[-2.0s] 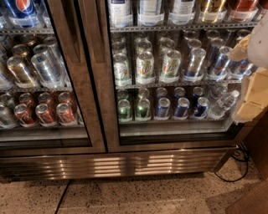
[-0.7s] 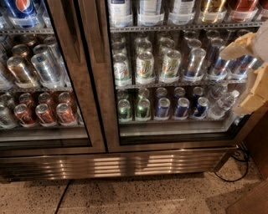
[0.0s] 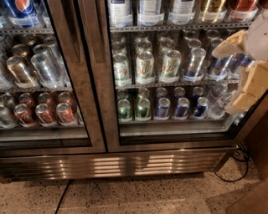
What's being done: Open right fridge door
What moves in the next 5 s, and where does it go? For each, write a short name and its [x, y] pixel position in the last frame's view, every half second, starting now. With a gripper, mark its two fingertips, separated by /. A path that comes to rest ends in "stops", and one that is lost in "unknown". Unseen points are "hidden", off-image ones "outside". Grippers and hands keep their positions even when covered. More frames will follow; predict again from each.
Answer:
robot gripper: [213, 54]/[226, 110] [192, 50]/[207, 110] [184, 48]/[201, 110] [179, 49]/[197, 111] [165, 49]/[185, 113] [155, 49]/[177, 114] [160, 52]/[180, 116] [164, 54]/[184, 119] [162, 50]/[184, 117] [161, 45]/[182, 111] [157, 32]/[180, 96]

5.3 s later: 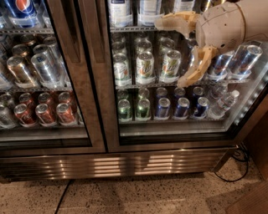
robot gripper: [155, 24]/[178, 85] [153, 42]/[174, 100] [151, 59]/[170, 114] [149, 57]/[167, 112] [135, 55]/[155, 109] [113, 57]/[138, 109] [109, 57]/[133, 110] [114, 55]/[134, 113] [115, 50]/[133, 111] [114, 43]/[132, 109] [114, 35]/[130, 106]

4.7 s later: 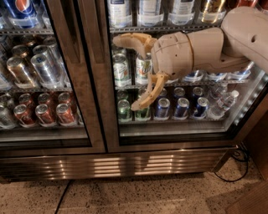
robot gripper: [114, 41]/[132, 108] [114, 32]/[129, 105] [115, 23]/[126, 102] [114, 28]/[125, 104] [112, 38]/[122, 108] [114, 41]/[119, 110] [120, 36]/[116, 107] [106, 35]/[106, 108] [92, 35]/[97, 109] [98, 37]/[97, 110] [103, 39]/[98, 110]

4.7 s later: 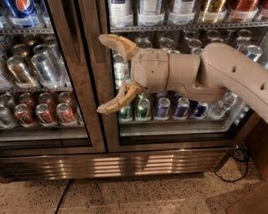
robot gripper: [100, 38]/[98, 110] [105, 40]/[98, 111] [106, 47]/[98, 114] [104, 50]/[96, 115] [102, 32]/[92, 94] [99, 31]/[89, 94] [94, 30]/[85, 92] [89, 29]/[80, 90] [83, 28]/[75, 87] [83, 29]/[74, 66] [82, 32]/[78, 51]

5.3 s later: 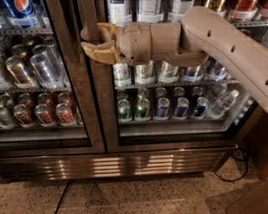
robot gripper: [82, 33]/[82, 43] [82, 34]/[82, 42] [81, 34]/[82, 40] [81, 34]/[81, 39] [81, 34]/[81, 38] [81, 32]/[81, 39] [84, 27]/[81, 39] [87, 21]/[81, 40] [88, 20]/[82, 39] [88, 20]/[84, 37] [88, 21]/[85, 36]

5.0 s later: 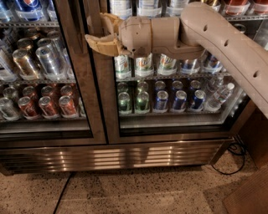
robot gripper: [88, 21]/[85, 36] [87, 21]/[86, 35] [87, 22]/[86, 34] [87, 22]/[86, 34] [87, 23]/[86, 33] [86, 24]/[86, 31] [85, 25]/[86, 30] [85, 25]/[85, 29] [84, 25]/[85, 29] [83, 26]/[83, 29] [80, 25]/[81, 29]

